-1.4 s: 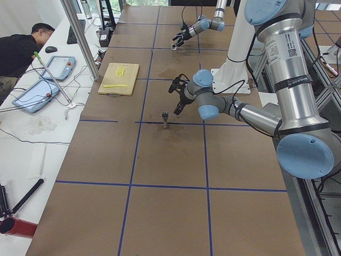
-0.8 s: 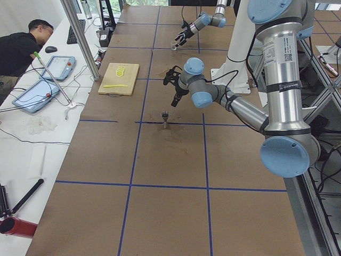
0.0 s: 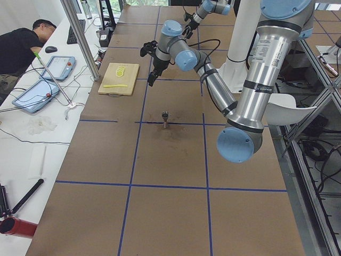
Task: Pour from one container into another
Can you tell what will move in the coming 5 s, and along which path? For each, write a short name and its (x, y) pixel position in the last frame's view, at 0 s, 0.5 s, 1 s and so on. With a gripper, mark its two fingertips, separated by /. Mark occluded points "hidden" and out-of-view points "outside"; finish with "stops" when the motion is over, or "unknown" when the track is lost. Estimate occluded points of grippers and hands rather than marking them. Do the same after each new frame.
robot's left gripper: (151, 86)/(159, 76) (140, 86)/(148, 77) (132, 89)/(142, 80) (118, 101)/(128, 90) (113, 126)/(123, 112) (125, 156)/(134, 140) (137, 171)/(144, 154) (144, 182)/(151, 164) stops
robot's right gripper: (183, 42)/(182, 36) (184, 34)/(184, 27) (178, 26)/(177, 18) (168, 14)/(166, 8) (163, 4)/outside (164, 3)/outside (163, 6)/(162, 1) stops

